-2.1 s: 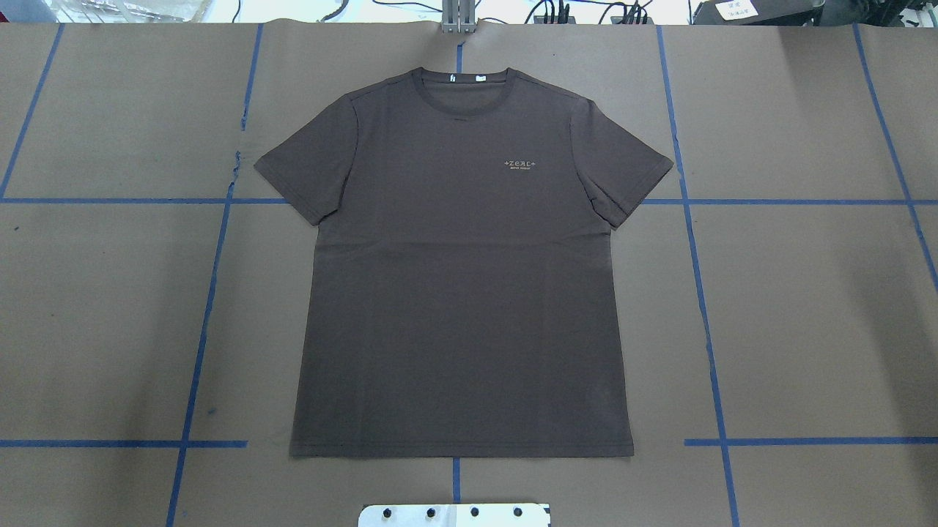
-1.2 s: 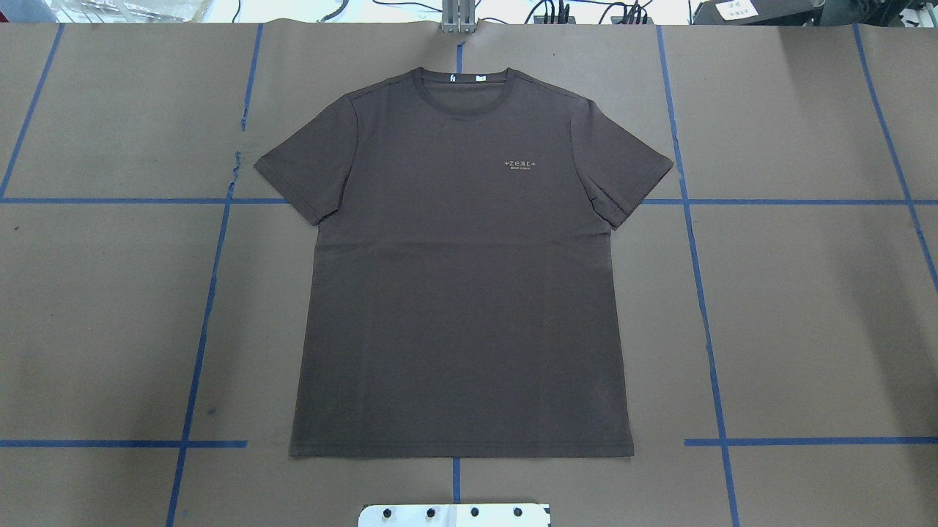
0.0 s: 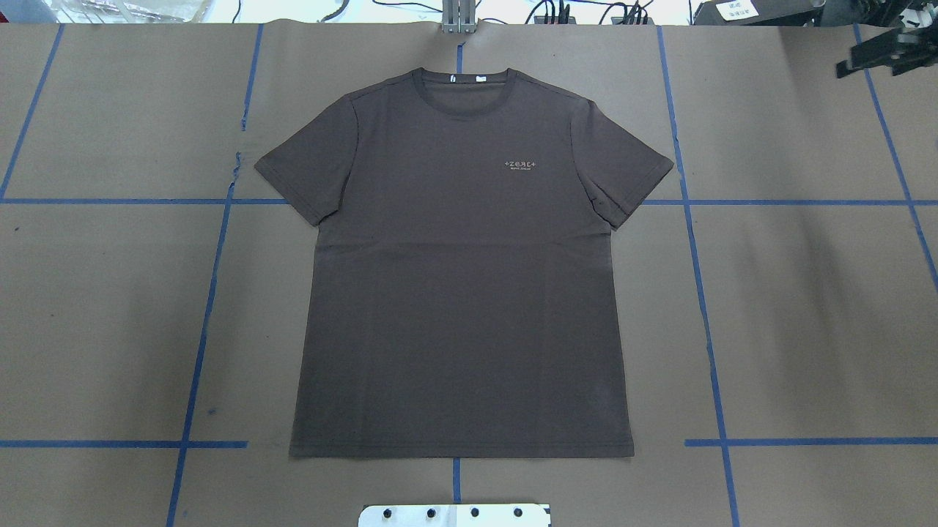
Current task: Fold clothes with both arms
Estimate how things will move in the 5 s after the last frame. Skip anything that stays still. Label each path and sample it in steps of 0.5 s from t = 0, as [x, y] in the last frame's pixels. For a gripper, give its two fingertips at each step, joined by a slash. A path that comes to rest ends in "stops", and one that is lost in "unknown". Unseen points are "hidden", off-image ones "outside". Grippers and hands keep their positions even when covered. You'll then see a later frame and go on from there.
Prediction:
robot's right gripper: [838, 74]/[889, 71] [681, 103]/[724, 107] [657, 135]/[688, 137] [650, 150]/[677, 151] [648, 157]/[673, 158] [647, 161]/[672, 162] [650, 160]/[664, 161] [626, 140]/[627, 140] [552, 138]/[553, 138] [531, 145]/[541, 146] [535, 103]/[576, 107]

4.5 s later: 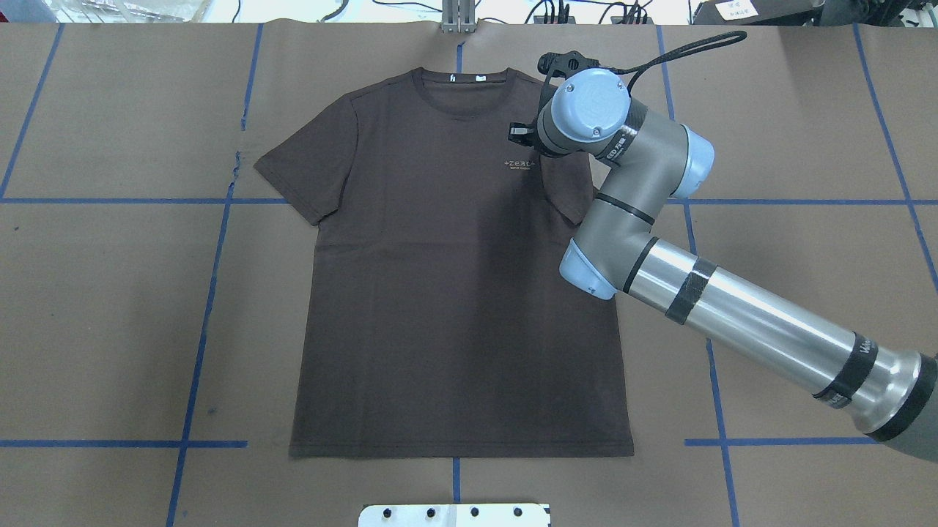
robot's left gripper: outside outside outside/[47, 88] [151, 108]/[191, 107] [228, 142]/[259, 138] [247, 162]/[278, 160] [253, 166]/[281, 164] [254, 164]/[281, 164] [264, 162]/[277, 162] [293, 147]/[294, 147] [348, 139]/[349, 139]
robot's right gripper: [529, 144]/[541, 145] [539, 98]/[583, 102] [688, 47]/[741, 47] [824, 50]/[875, 44] [840, 57]/[891, 51] [843, 62]/[894, 56] stops

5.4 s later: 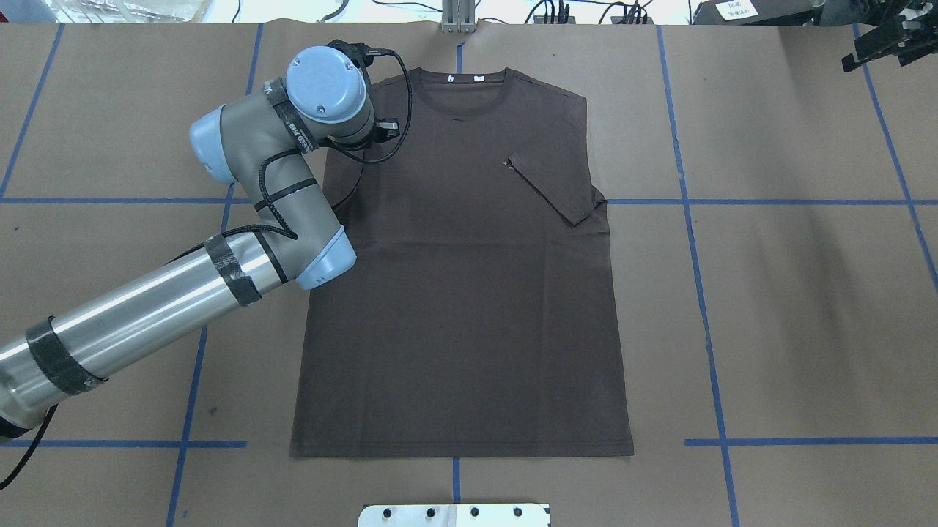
robot's left gripper: [365, 142]/[366, 142] [336, 144]/[382, 146] [301, 195]/[356, 200] [289, 292]/[346, 295] [290, 391]/[342, 388] [286, 421]/[328, 419] [284, 433]/[324, 432] [289, 440]/[321, 439] [296, 445]/[316, 445] [308, 445]/[310, 445] [314, 445]/[316, 445]
robot's right gripper: [846, 66]/[897, 60] [819, 74]/[871, 72] [746, 179]/[801, 185] [665, 309]/[723, 319] [636, 381]/[695, 392] [634, 385]/[693, 396] [633, 386]/[693, 396] [633, 386]/[692, 397] [633, 386]/[693, 396] [632, 388]/[691, 399] [626, 413]/[673, 425]

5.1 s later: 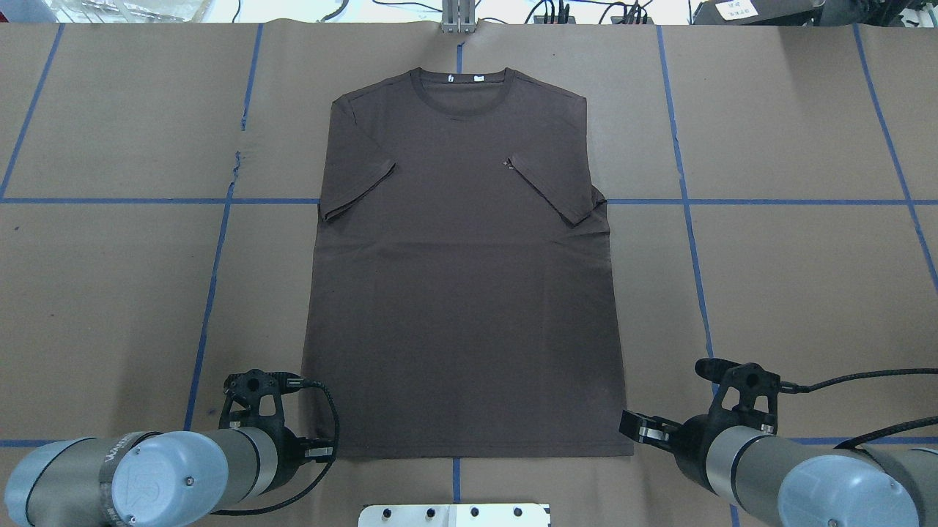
dark brown T-shirt: [460, 271] [460, 271] [460, 271] [460, 271] [462, 268] [463, 264] [463, 234] [461, 195] [459, 176] [456, 166] [457, 163]
robot's left gripper: [315, 445]/[317, 445] [317, 441]/[318, 441] [317, 437]/[319, 437] [317, 437]/[318, 437] [316, 436]/[318, 436] [313, 412]/[315, 412] [300, 305]/[302, 305] [283, 188]/[285, 188] [301, 124]/[303, 124] [309, 90]/[311, 90] [321, 87]/[322, 87]
robot's right gripper: [627, 418]/[669, 428] [625, 435]/[656, 442] [612, 439]/[639, 445] [613, 440]/[634, 444] [620, 442]/[622, 442] [631, 412]/[633, 413] [653, 333]/[655, 334] [630, 215]/[631, 215] [608, 131]/[609, 132] [588, 93]/[589, 93] [586, 96]/[587, 96]

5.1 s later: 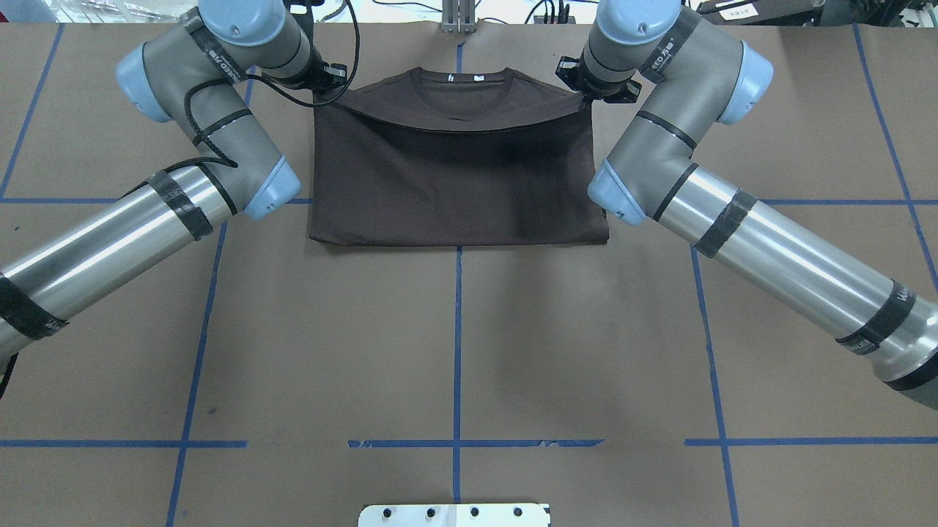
dark brown T-shirt: [457, 162] [457, 162] [457, 162] [457, 162] [457, 162] [457, 162] [451, 160] [434, 156] [410, 152] [391, 139] [390, 138]
robot's left gripper: [321, 89]/[322, 89] [320, 102]/[323, 102] [279, 120]/[318, 127] [271, 197]/[316, 200] [304, 230]/[328, 228] [313, 230]/[333, 228] [323, 225]/[323, 225] [269, 163]/[270, 163] [264, 87]/[265, 87] [248, 54]/[265, 58] [232, 49]/[280, 60]
robot's right gripper: [588, 98]/[589, 98] [593, 104]/[596, 105] [578, 93]/[613, 101] [573, 91]/[626, 102] [573, 91]/[626, 101] [575, 92]/[628, 103] [577, 94]/[629, 105] [576, 96]/[628, 107] [572, 94]/[624, 105] [558, 94]/[608, 105] [523, 98]/[561, 108]

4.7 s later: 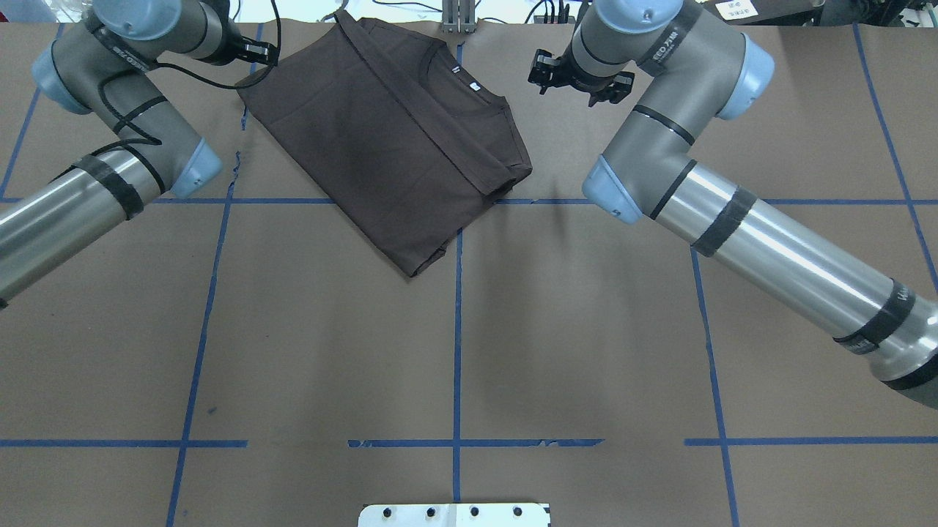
dark brown T-shirt: [390, 138] [390, 138] [390, 138] [390, 138] [390, 138] [390, 138] [390, 138] [390, 138] [408, 171] [451, 238] [466, 258]
robot's left gripper: [242, 53]/[271, 60] [232, 47]/[281, 59] [226, 49]/[276, 61] [223, 52]/[272, 64] [222, 52]/[272, 64] [222, 52]/[271, 64] [222, 52]/[271, 64] [221, 53]/[270, 66] [221, 56]/[270, 68] [224, 56]/[273, 69] [228, 59]/[277, 71]
robot's right gripper: [543, 90]/[591, 102] [517, 108]/[553, 117] [512, 138]/[543, 145] [511, 148]/[540, 154] [506, 154]/[535, 159] [505, 159]/[533, 163] [517, 162]/[527, 163] [520, 156]/[521, 157] [522, 222]/[524, 222] [529, 347]/[530, 348] [556, 377]/[558, 377]

